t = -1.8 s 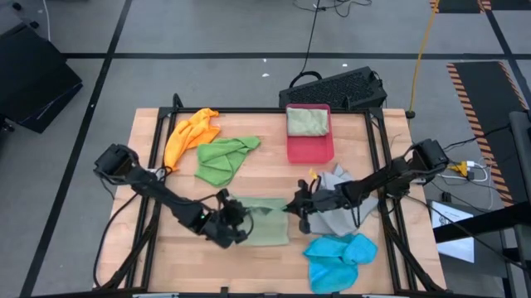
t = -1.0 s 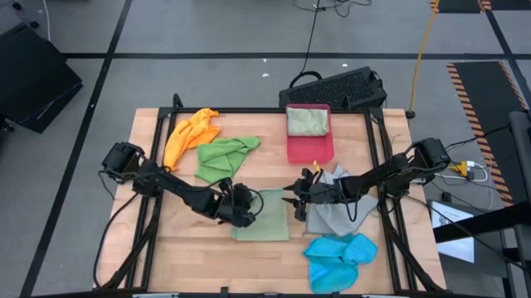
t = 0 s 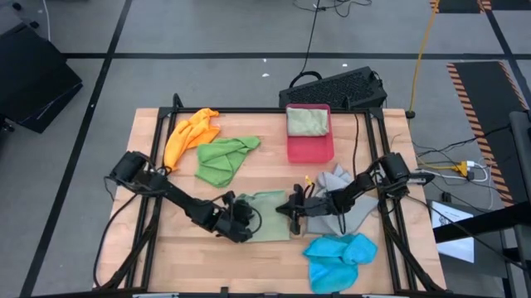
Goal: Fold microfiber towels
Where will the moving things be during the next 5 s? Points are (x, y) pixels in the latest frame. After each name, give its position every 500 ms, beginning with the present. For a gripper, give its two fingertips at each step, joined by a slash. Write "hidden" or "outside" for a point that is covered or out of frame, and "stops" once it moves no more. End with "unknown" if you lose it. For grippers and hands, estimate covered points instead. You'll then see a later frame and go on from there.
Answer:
pale green towel: (261, 216) (261, 218) (259, 218) (258, 218) (258, 218) (258, 218) (257, 216) (255, 217) (252, 218) (253, 221) (256, 229)
robot's left gripper: (250, 210)/(253, 215) (259, 199)/(260, 204) (250, 200)/(251, 205) (247, 209)/(248, 215) (241, 238)/(240, 245) (243, 239)/(242, 255) (238, 233)/(238, 241) (236, 234)/(236, 236) (234, 235)/(234, 236) (234, 242)/(234, 242) (231, 246)/(231, 247)
robot's right gripper: (276, 210)/(276, 210) (269, 193)/(269, 193) (273, 194)/(273, 194) (294, 203)/(294, 203) (307, 217)/(307, 217) (299, 225)/(299, 222) (285, 237)/(284, 227) (277, 245)/(275, 233) (276, 240)/(275, 229) (276, 244)/(275, 243) (274, 245)/(274, 244)

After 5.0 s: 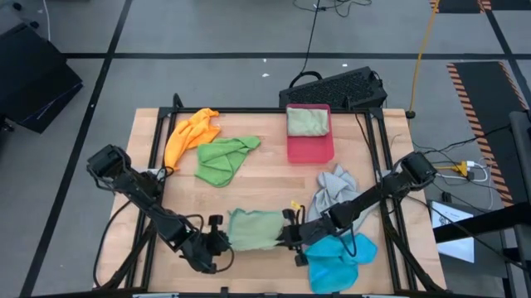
pale green towel: (256, 229) (253, 232) (249, 235) (246, 226) (246, 221) (247, 222) (247, 221) (246, 220) (246, 220) (249, 217) (260, 200)
robot's left gripper: (231, 246)/(231, 247) (231, 239)/(231, 239) (226, 252)/(226, 253) (224, 224)/(224, 227) (223, 209)/(225, 217) (228, 210)/(231, 218) (229, 209)/(230, 213) (233, 213)/(234, 217) (232, 226)/(232, 237) (233, 217)/(233, 228) (235, 213)/(235, 215)
robot's right gripper: (274, 245)/(274, 244) (275, 241)/(275, 240) (273, 246)/(273, 245) (264, 227)/(265, 226) (262, 219)/(263, 215) (262, 218)/(263, 211) (255, 218)/(255, 215) (258, 214)/(258, 213) (257, 214)/(257, 213) (257, 214)/(257, 214) (264, 221)/(265, 212)

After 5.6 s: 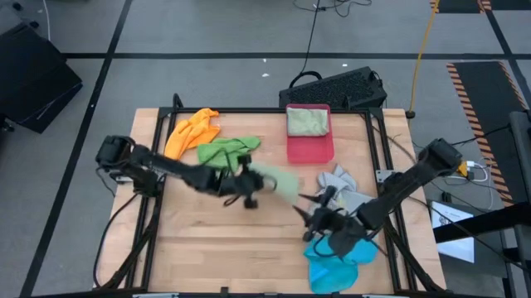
pale green towel: (273, 180) (298, 122) (309, 125) (313, 131) (312, 137) (311, 139) (310, 140) (310, 142) (309, 144) stops
robot's left gripper: (265, 177)/(265, 178) (287, 123)/(287, 124) (302, 124)/(303, 125) (310, 129)/(310, 130) (304, 138)/(305, 140) (301, 142)/(303, 148) (297, 140)/(298, 150) (274, 136)/(277, 146) (260, 133)/(264, 142) (255, 140)/(259, 149) (258, 145)/(262, 154)
robot's right gripper: (294, 205)/(299, 195) (322, 175)/(329, 166) (321, 151)/(327, 145) (324, 144)/(330, 138) (321, 147)/(326, 141) (319, 153)/(322, 150) (328, 144)/(328, 144) (322, 150)/(322, 150) (320, 150)/(320, 149) (329, 140)/(329, 140) (325, 148)/(325, 148)

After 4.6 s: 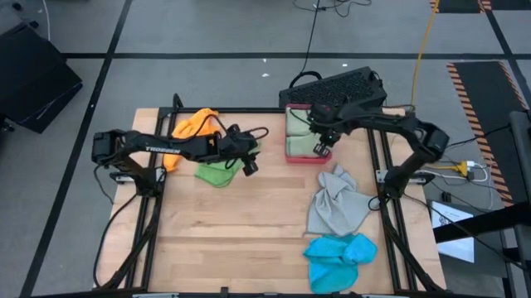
robot's left gripper: (255, 142)/(259, 151) (258, 146)/(262, 155) (261, 150)/(265, 160) (265, 159)/(268, 170) (266, 165)/(269, 176) (267, 176)/(269, 187) (252, 175)/(255, 185) (212, 177)/(218, 184) (212, 175)/(218, 183) (218, 173)/(223, 181) (227, 186)/(228, 187)
robot's right gripper: (327, 141)/(327, 141) (325, 148)/(325, 148) (315, 139)/(315, 139) (295, 145)/(295, 145) (297, 146)/(297, 146) (316, 144)/(316, 144) (311, 146)/(311, 146) (301, 183)/(301, 183) (298, 194)/(298, 194) (300, 203)/(300, 203) (299, 200)/(299, 200)

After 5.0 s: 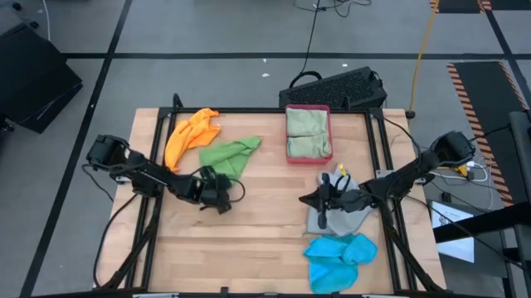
bright green towel: (225, 161) (240, 190) (243, 198) (253, 215) (256, 225) (256, 229) stops
robot's left gripper: (227, 186)/(228, 187) (241, 211)/(242, 213) (244, 219)/(245, 223) (249, 226)/(249, 226) (239, 228)/(239, 228) (238, 226)/(238, 226) (236, 231)/(236, 232) (235, 231)/(235, 232) (236, 227)/(236, 228) (237, 223)/(237, 223) (238, 220)/(238, 222)
robot's right gripper: (299, 200)/(299, 200) (277, 217)/(277, 217) (257, 231)/(257, 231) (258, 231)/(258, 231) (266, 231)/(266, 231) (267, 228)/(267, 228) (266, 232)/(267, 226) (260, 239)/(261, 229) (264, 246)/(265, 236) (284, 274)/(284, 263) (282, 269)/(283, 252)

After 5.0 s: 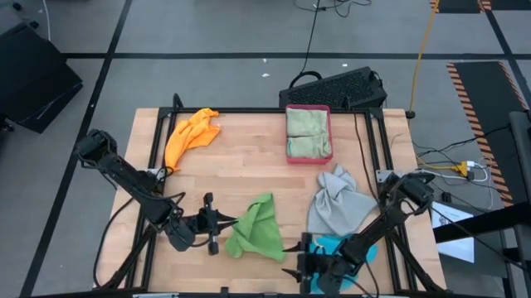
robot's left gripper: (238, 220)/(238, 222) (239, 220)/(239, 222) (239, 220)/(239, 221) (239, 220)/(239, 221) (237, 228)/(237, 232) (231, 230)/(231, 243) (230, 229)/(229, 240) (229, 223)/(228, 229) (228, 229)/(228, 229) (228, 230)/(228, 230) (230, 226)/(230, 226)
robot's right gripper: (282, 269)/(283, 252) (280, 264)/(281, 252) (279, 257)/(280, 249) (282, 261)/(282, 258) (281, 265)/(281, 264) (284, 264)/(284, 263) (284, 259)/(284, 259) (284, 257)/(284, 257) (283, 254)/(283, 253) (288, 260)/(288, 248) (281, 271)/(282, 257)

